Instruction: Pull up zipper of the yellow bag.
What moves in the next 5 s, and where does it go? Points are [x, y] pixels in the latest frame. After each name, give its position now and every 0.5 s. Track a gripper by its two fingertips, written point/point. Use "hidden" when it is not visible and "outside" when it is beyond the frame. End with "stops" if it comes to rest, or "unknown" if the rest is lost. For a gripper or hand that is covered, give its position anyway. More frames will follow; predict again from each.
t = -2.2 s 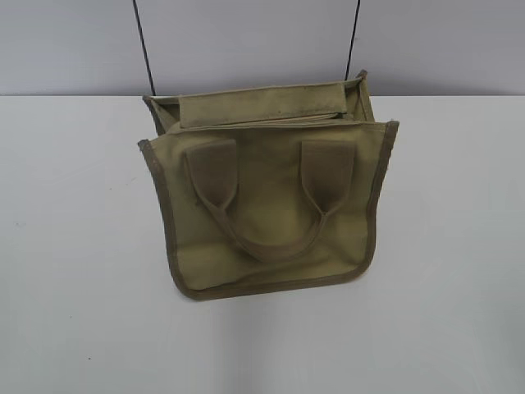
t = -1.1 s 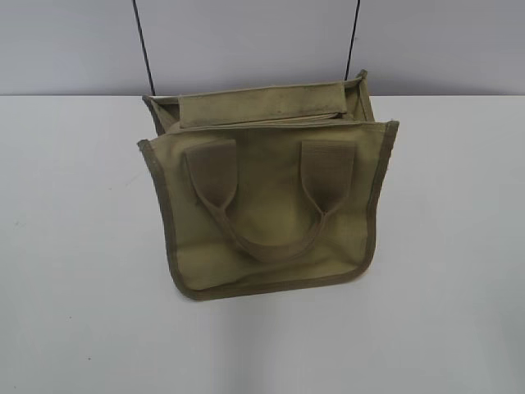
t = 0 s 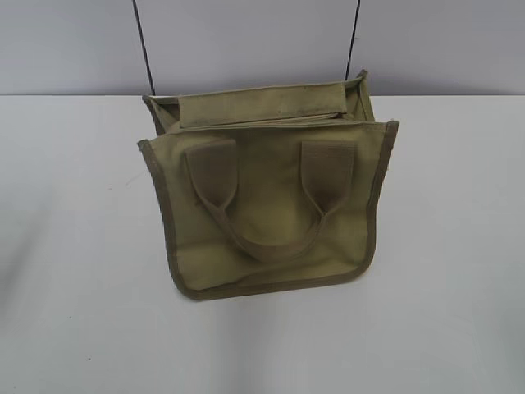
robot's left gripper: outside [75, 177]/[94, 186] [161, 191]/[172, 203] [180, 203]/[191, 213] [192, 203]/[201, 210] [187, 194]/[197, 200] [190, 185]/[190, 186] [149, 147]/[150, 147] [142, 142]/[142, 142] [124, 141]/[125, 142] [123, 142]/[123, 142]

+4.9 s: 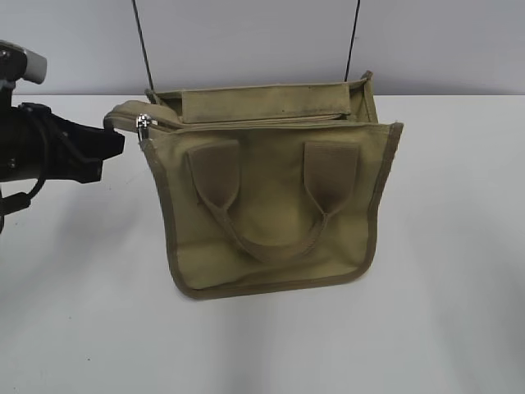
robot's left gripper: [123, 142]/[123, 142] [123, 142]/[123, 142] [123, 142]/[123, 143] [123, 142]/[123, 143] [123, 142]/[123, 143] [123, 142]/[124, 142] [126, 137]/[127, 137] [123, 122]/[124, 122] [125, 117]/[125, 118] [124, 116]/[125, 116] [118, 122]/[118, 122]
robot's right gripper: outside [410, 87]/[461, 75] [152, 80]/[209, 74] [100, 141]/[144, 140] [104, 128]/[145, 128] [114, 151]/[154, 150] [113, 167]/[153, 167] [121, 177]/[156, 177] [139, 177]/[157, 177] [151, 168]/[152, 168] [148, 118]/[148, 118]

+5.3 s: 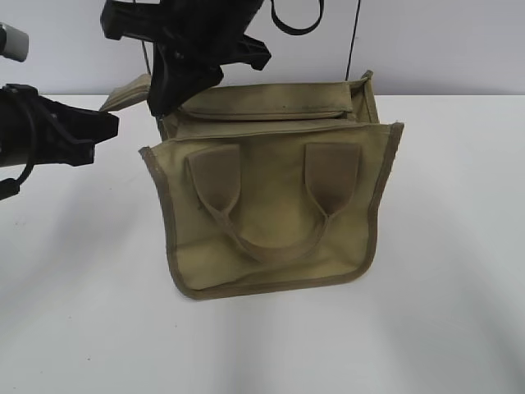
robot's left gripper: [114, 125]/[114, 125] [115, 145]/[115, 145] [111, 144]/[111, 144] [90, 147]/[91, 147] [91, 146]/[91, 146] [92, 146]/[92, 146] [84, 145]/[98, 149] [60, 208]/[97, 211] [4, 260]/[44, 260] outside/[40, 306] outside
robot's right gripper: [160, 108]/[160, 108] [175, 138]/[175, 138] [175, 118]/[175, 118] [208, 127]/[208, 127] [277, 101]/[277, 101] [349, 116]/[349, 116] [352, 109]/[369, 110] [384, 54]/[429, 52] [468, 14]/[519, 6] outside outside

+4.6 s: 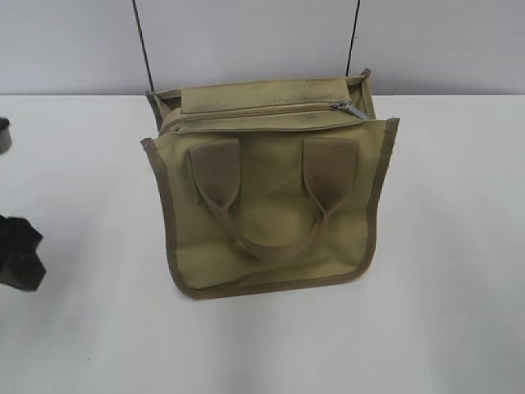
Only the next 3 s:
robot's left gripper: [2, 277]/[42, 282] outside outside outside outside outside outside
robot's right gripper: outside outside outside outside outside outside/[231, 51] outside

